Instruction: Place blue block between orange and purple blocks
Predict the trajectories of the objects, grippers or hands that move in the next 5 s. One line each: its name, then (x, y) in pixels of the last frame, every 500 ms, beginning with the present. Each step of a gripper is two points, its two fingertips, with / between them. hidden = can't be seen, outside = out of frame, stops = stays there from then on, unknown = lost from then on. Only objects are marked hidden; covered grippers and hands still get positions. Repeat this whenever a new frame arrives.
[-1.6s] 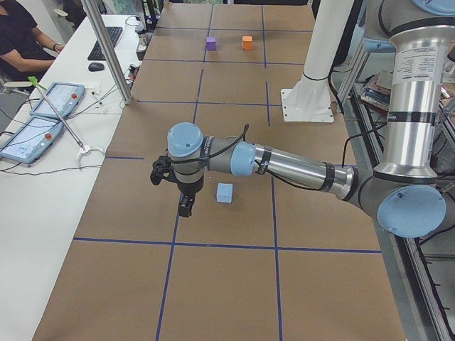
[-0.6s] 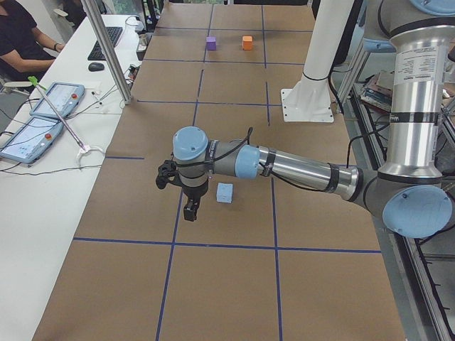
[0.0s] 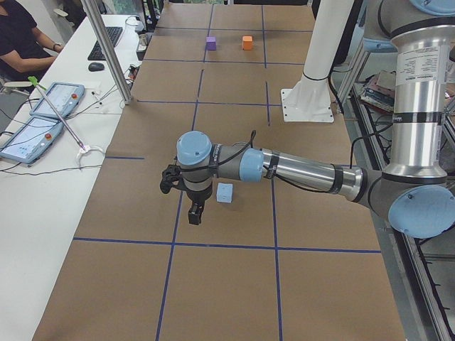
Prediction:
light blue block: (225, 193) (225, 193) (225, 193) (225, 193) (225, 166) (226, 135) (227, 105) (228, 99) stops
robot's left gripper: (198, 221)/(206, 198) (203, 213)/(210, 192) (212, 199)/(216, 180) (220, 199)/(222, 181) (223, 200)/(226, 184) (216, 146)/(217, 136) (227, 103)/(228, 95) (228, 104)/(229, 98) (223, 96)/(226, 85) (219, 97)/(221, 82) (219, 113)/(221, 95)
robot's right gripper: (227, 9)/(228, 4) (227, 9)/(228, 4) (227, 11)/(228, 5) (228, 13)/(229, 8) (228, 14)/(229, 8) (228, 14)/(228, 9) (228, 15)/(229, 10) (228, 18)/(228, 13) (222, 29)/(223, 25) (217, 58)/(221, 55) (214, 86)/(221, 80)

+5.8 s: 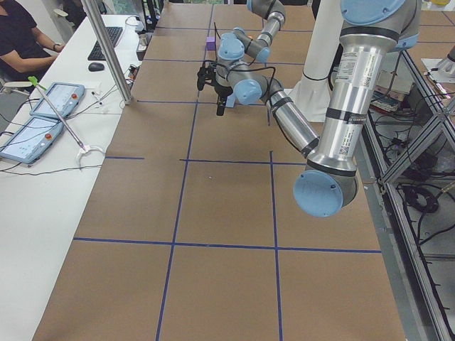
light blue block: (228, 99) hidden hidden hidden hidden hidden hidden hidden (227, 43) stops
robot's left gripper: (219, 115)/(222, 97) (219, 114)/(222, 97) (219, 114)/(222, 97) (219, 114)/(222, 97) (219, 114)/(222, 96) (219, 113)/(221, 96) (219, 113)/(221, 96) (219, 113)/(221, 96) (213, 124)/(218, 108) (190, 155)/(202, 140) (177, 201)/(189, 180)
robot's right gripper: (224, 101)/(229, 93) (226, 102)/(229, 95) (225, 75)/(226, 71) (229, 43)/(229, 39) (229, 42)/(229, 38) (227, 46)/(227, 42) (228, 48)/(228, 44) (228, 47)/(228, 40) (226, 24)/(227, 18) (227, 3)/outside outside

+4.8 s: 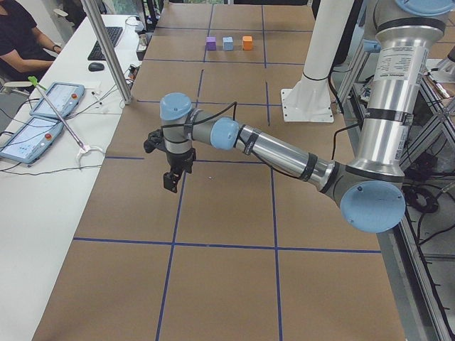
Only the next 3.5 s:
robot's left gripper: (176, 189)/(189, 172) (179, 203)/(189, 181) (179, 201)/(189, 179) stops

